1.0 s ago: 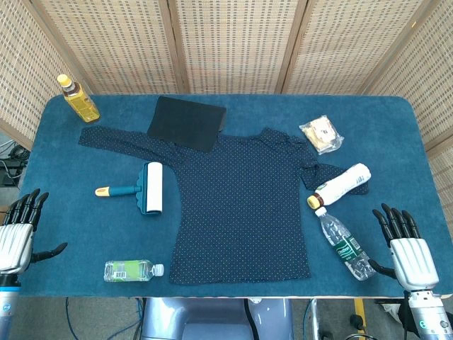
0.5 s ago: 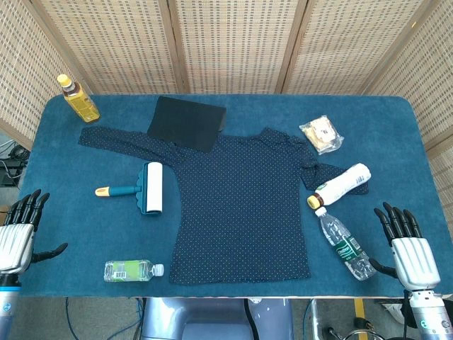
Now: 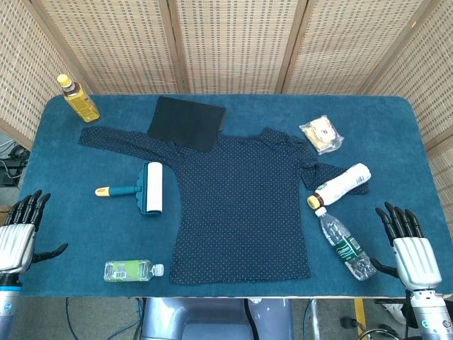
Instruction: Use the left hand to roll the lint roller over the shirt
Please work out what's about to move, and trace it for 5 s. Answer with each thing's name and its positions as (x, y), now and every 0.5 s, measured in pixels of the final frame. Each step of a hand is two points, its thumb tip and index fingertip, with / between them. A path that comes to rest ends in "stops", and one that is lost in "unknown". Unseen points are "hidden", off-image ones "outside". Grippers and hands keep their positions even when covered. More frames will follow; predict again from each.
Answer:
teal lint roller with white roll: (140, 189) (140, 189) (140, 189) (140, 189) (140, 189) (140, 189) (141, 188) (143, 183) (153, 179) (174, 183) (190, 192)
left robot hand: (68, 244)/(51, 194) (73, 232)/(57, 182) (92, 206)/(90, 188) (104, 199)/(105, 181) (116, 198)/(116, 180) (122, 199)/(121, 184) (123, 198)/(122, 185) (123, 192)/(123, 180) (131, 185)/(133, 174) (150, 186)/(154, 177) (167, 195)/(175, 185)
right robot hand: (370, 259)/(377, 208) (373, 257)/(380, 207) (376, 256)/(384, 206) (379, 254)/(388, 204) (383, 252)/(393, 202) (385, 251)/(396, 201) (385, 250)/(397, 200) (386, 249)/(399, 199) (388, 249)/(402, 199) stops

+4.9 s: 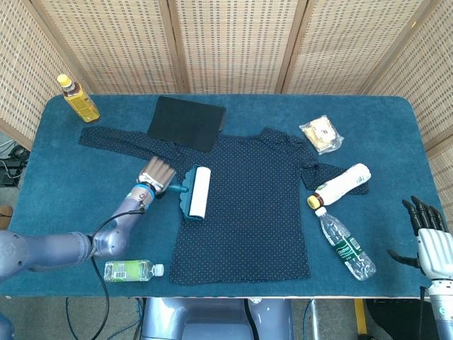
teal lint roller with white roll: (187, 191) (204, 197) (231, 207) (224, 206) (193, 201) (197, 203) (225, 212) (215, 211) (181, 202) (164, 192) (154, 186)
left robot hand: (163, 194)/(171, 183) (185, 199)/(193, 191) (214, 210)/(224, 203) (210, 210)/(217, 202) (178, 204)/(185, 196) (183, 206)/(190, 199) (211, 214)/(218, 207) (201, 214)/(208, 206) (165, 206)/(172, 194) (143, 200)/(153, 173) (130, 196)/(142, 160)

